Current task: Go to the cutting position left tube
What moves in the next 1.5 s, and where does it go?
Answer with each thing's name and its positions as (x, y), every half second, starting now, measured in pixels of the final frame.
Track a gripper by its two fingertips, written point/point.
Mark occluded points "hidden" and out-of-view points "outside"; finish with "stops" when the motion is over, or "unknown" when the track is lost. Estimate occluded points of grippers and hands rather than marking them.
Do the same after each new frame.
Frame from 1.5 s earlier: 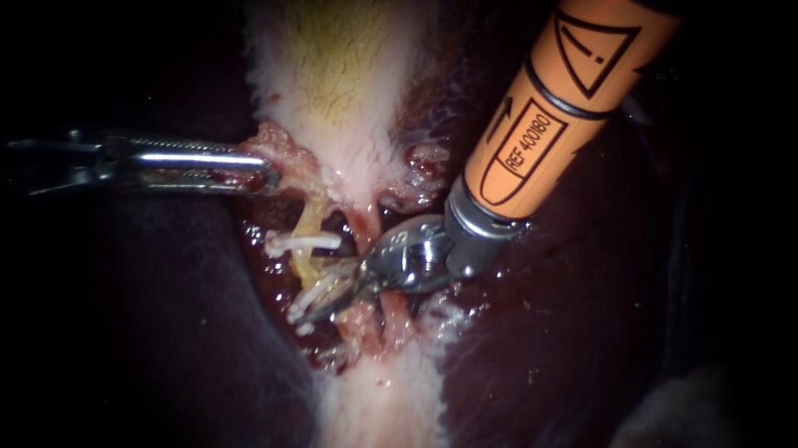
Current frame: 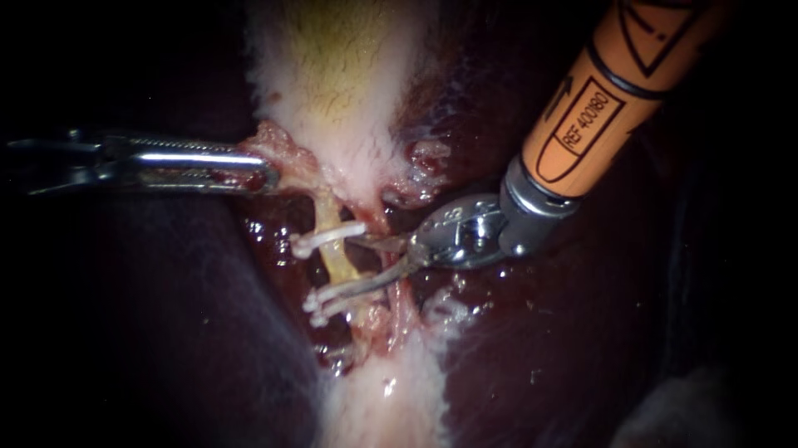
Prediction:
yellowish tube with white clips: (335, 253) (333, 252) (322, 254) (312, 255)
right gripper: (320, 297)/(344, 239) (318, 296)/(334, 244) (282, 316)/(289, 264) (254, 317)/(256, 265)

